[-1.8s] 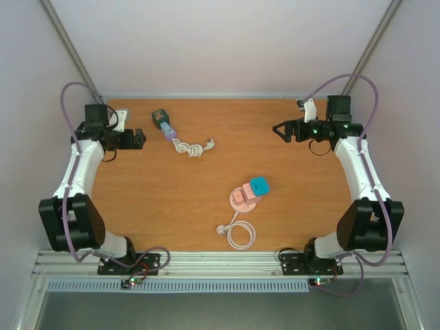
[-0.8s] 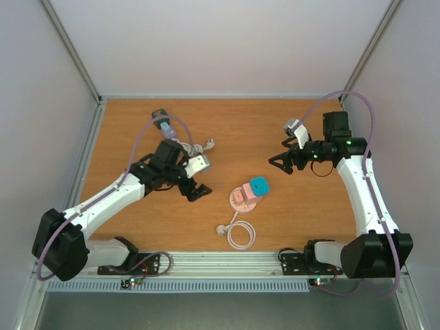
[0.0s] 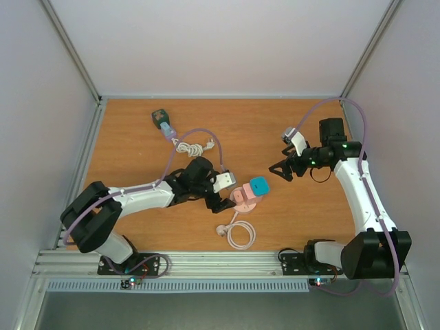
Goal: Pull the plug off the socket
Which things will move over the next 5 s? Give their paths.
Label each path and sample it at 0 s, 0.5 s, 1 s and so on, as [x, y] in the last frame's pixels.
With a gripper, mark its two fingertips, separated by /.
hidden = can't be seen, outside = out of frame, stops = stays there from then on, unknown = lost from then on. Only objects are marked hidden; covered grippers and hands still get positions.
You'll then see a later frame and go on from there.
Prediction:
small pink plug: [238, 197] [238, 195] [238, 192] [236, 187] stops
round pink socket with coiled cord: [240, 215] [240, 214] [237, 210] [233, 205] stops
robot's left gripper: [231, 186]/[237, 206] [235, 192]/[239, 207] [232, 184]/[237, 198] [235, 181]/[236, 197] [237, 179]/[238, 194] [238, 180]/[238, 194] [237, 181]/[238, 195] [237, 181]/[238, 194] stops
robot's right gripper: [272, 173]/[279, 149] [272, 175]/[279, 151] [272, 178]/[279, 155] [271, 180]/[276, 156] [260, 185]/[259, 160] [252, 191]/[247, 167] [249, 194]/[242, 172] [247, 193]/[242, 177] stops

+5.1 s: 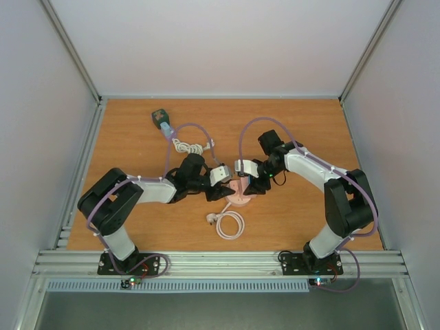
small pink plug: [233, 186] [233, 188] [232, 187] [235, 185] [230, 182] [199, 166] [153, 146] [126, 136] [122, 129] hidden hidden
robot's left gripper: [234, 183]/[236, 192] [234, 184]/[235, 194] [234, 184]/[235, 194] [233, 183]/[235, 193] [232, 179]/[234, 189] [198, 162]/[202, 170] [147, 137]/[155, 141] [122, 130]/[131, 131] [119, 121]/[128, 122] [119, 120]/[135, 122] [139, 117]/[154, 127]
robot's right gripper: [247, 194]/[241, 178] [247, 195]/[241, 179] [247, 195]/[241, 179] [247, 195]/[240, 179] [246, 194]/[240, 179] [246, 194]/[240, 178] [246, 193]/[240, 174] [243, 191]/[236, 168] [242, 188]/[235, 164] [237, 179]/[233, 154] [249, 163]/[252, 142]

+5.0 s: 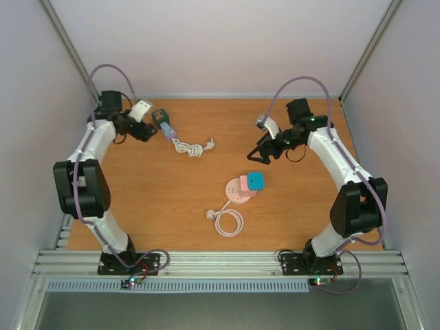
blue square plug: [256, 181] [256, 181] [256, 181] [255, 180] [255, 180] [254, 178] [253, 175] [253, 173] [257, 164] [261, 150] [259, 145]
robot's left gripper: [144, 120]/[158, 130] [202, 158]/[206, 177] [230, 168]/[230, 193] [241, 174]/[241, 197] [245, 174]/[247, 194] [246, 177]/[247, 193] [246, 178]/[247, 193] [246, 177]/[247, 193] [241, 165]/[244, 186] [234, 149]/[236, 172] [241, 144]/[240, 162]
robot's right gripper: [250, 161]/[254, 141] [264, 161]/[271, 153] [263, 169]/[269, 169] [257, 176]/[261, 178] [254, 178]/[256, 179] [253, 179]/[254, 179] [252, 176]/[253, 176] [254, 172]/[254, 172] [258, 164]/[259, 164] [261, 150]/[262, 147] [259, 146]/[260, 142]

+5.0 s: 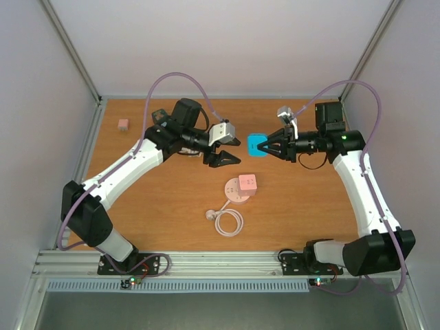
blue square plug: [258, 145] [248, 149] [245, 149] [245, 146] [243, 148] [240, 150] [237, 151] stops
robot's left gripper: [241, 144]/[240, 161] [242, 143]/[241, 154] [234, 145]/[231, 161] [239, 144]/[236, 159] [244, 149]/[243, 156] [239, 152]/[238, 156] [236, 153]/[235, 158] [237, 151]/[235, 160] [238, 148]/[236, 159] [231, 136]/[229, 147] [234, 139]/[233, 147]
robot's right gripper: [258, 148]/[258, 143] [248, 153]/[248, 148] [248, 151]/[248, 146] [246, 150]/[246, 145] [245, 152]/[245, 146] [245, 156]/[245, 146] [245, 158]/[244, 146] [243, 152]/[243, 148] stops

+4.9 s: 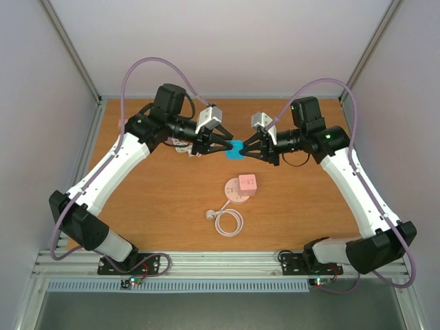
blue square plug: [234, 150] [232, 149] [207, 138] [172, 139] [137, 140] [124, 141] [119, 144] stops
robot's left gripper: [234, 138]/[233, 147] [232, 141]/[232, 147] [206, 130]/[207, 133] [151, 122]/[153, 122] [124, 135]/[126, 134] [120, 136]/[122, 135] [109, 143]/[118, 139] [96, 129]/[115, 127] [103, 100]/[125, 109] [174, 122]/[187, 139] [203, 159]/[215, 171]
robot's right gripper: [240, 152]/[240, 148] [238, 152]/[238, 147] [237, 160]/[235, 129] [234, 150]/[235, 122] [234, 150]/[237, 124] [235, 150]/[239, 123] [235, 150]/[239, 124] [238, 162]/[240, 135] [247, 173]/[246, 147] [251, 185]/[246, 159] [251, 190]/[245, 166]

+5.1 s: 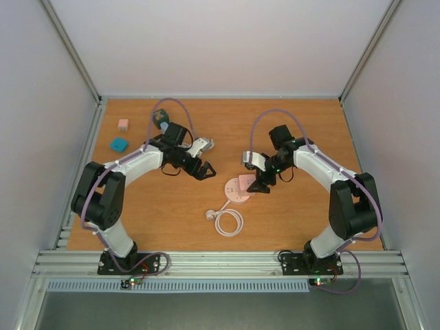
pink cube adapter: [247, 186] [247, 186] [244, 186] stops
round pink socket with coiled cord: [232, 205] [232, 205] [226, 205] [223, 205] stops
robot's left gripper: [204, 163]/[217, 174] [211, 174]/[221, 181] [214, 177]/[222, 182] [222, 180]/[228, 186] [222, 183]/[227, 189] [223, 178]/[227, 185] [216, 179]/[222, 187] [215, 178]/[224, 188] [217, 188]/[228, 202] stops
robot's right gripper: [251, 192]/[244, 168] [247, 195]/[241, 175] [242, 194]/[238, 178] [235, 195]/[234, 179] stops

